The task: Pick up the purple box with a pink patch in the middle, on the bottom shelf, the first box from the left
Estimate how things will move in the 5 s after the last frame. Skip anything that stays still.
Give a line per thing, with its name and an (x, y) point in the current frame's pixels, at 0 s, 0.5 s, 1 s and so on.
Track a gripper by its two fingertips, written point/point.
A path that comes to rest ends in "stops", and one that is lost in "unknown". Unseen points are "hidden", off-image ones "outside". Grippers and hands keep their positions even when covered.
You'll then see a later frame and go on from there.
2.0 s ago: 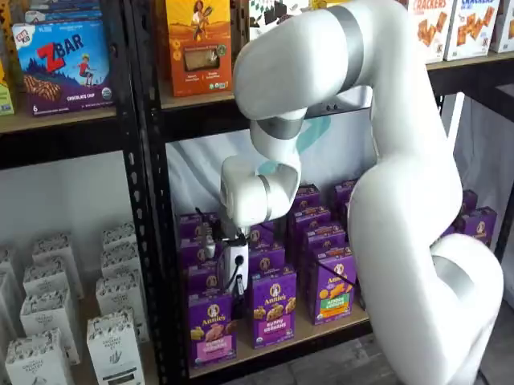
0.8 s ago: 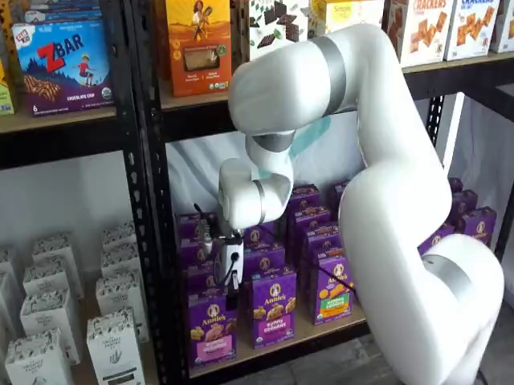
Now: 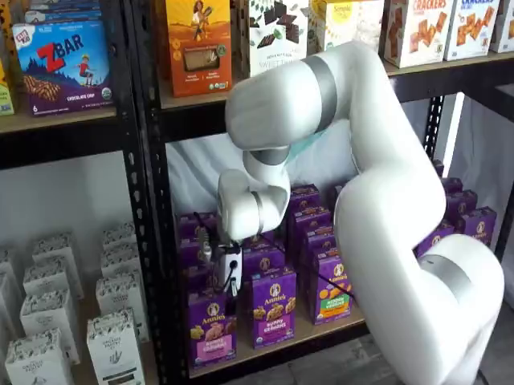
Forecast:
white gripper with black fingers: (230, 316)/(226, 304) (229, 317)/(225, 305) (226, 313)/(222, 301) (224, 316)/(220, 304) (223, 319)/(219, 307) (224, 322)/(220, 310) (223, 322)/(220, 312) stops

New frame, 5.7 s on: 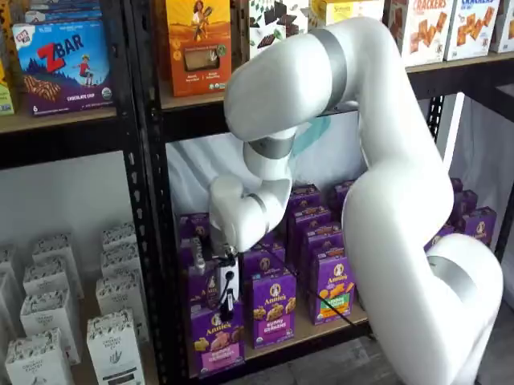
purple Annie's box with pink patch: (217, 338) (213, 340) (211, 341) (210, 339) (212, 334) (214, 330) (217, 327) (222, 327) (227, 332) (233, 336) (238, 337)
white gripper with black fingers: (226, 322)/(224, 316) (222, 324)/(219, 318) (220, 325)/(217, 319) (218, 323)/(216, 317) (220, 319)/(218, 312) (222, 315)/(220, 308) (226, 312)/(224, 305) (231, 312)/(228, 305) (236, 316)/(234, 310) (242, 320)/(240, 314) (248, 321)/(245, 314)

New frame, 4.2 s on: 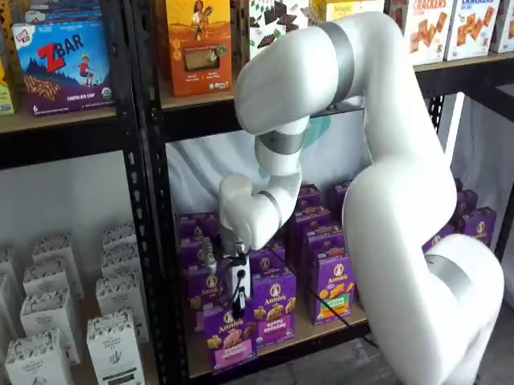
purple Annie's box with pink patch: (230, 334) (235, 337) (240, 336) (242, 339) (242, 339) (241, 339) (240, 339) (238, 337) (227, 328) (222, 324) (219, 326)
white gripper with black fingers: (239, 318)/(236, 312) (245, 321)/(242, 315) (250, 320)/(247, 313) (252, 321)/(249, 315) (251, 321)/(248, 315) (250, 321)/(248, 315) (249, 321)/(247, 314) (247, 319)/(245, 313) (236, 312)/(234, 306) (232, 308)/(230, 302) (228, 310)/(226, 304)

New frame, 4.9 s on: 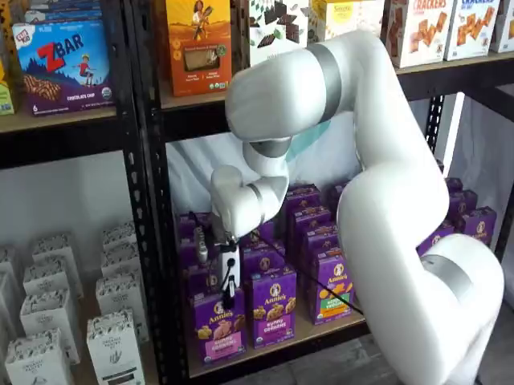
purple Annie's box with pink patch: (219, 326) (218, 326) (218, 327) (220, 326) (221, 326) (227, 323) (239, 313) (251, 304) (259, 287) (265, 267) (271, 247)
white gripper with black fingers: (228, 310)/(226, 303) (227, 311)/(225, 305) (227, 312)/(225, 306) (229, 310)/(226, 303) (230, 310)/(227, 303) (236, 305)/(233, 299) (248, 295)/(246, 289) (261, 284)/(258, 278) (269, 266)/(266, 260) (275, 246)/(272, 240) (282, 225)/(279, 220)

